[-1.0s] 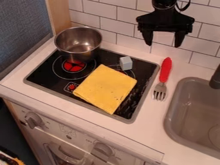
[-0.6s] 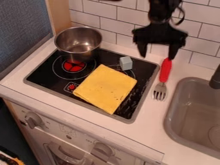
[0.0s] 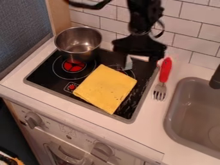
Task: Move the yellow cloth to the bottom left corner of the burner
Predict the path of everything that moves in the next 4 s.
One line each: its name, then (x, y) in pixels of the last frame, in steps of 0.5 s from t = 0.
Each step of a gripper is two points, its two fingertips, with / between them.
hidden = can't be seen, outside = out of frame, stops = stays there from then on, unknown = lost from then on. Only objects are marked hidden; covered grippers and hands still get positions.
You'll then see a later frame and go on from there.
yellow cloth: (105, 89) (105, 89) (105, 89) (101, 87) (89, 84) (65, 82) (41, 79) (36, 81) (33, 83)
black robot gripper: (122, 69)/(151, 72) (106, 83)/(132, 85) (103, 89)/(127, 90) (99, 87)/(122, 86) (86, 85)/(109, 82) (62, 83)/(84, 78) (37, 81)/(59, 74) (32, 82)/(53, 76) (27, 84)/(50, 78)

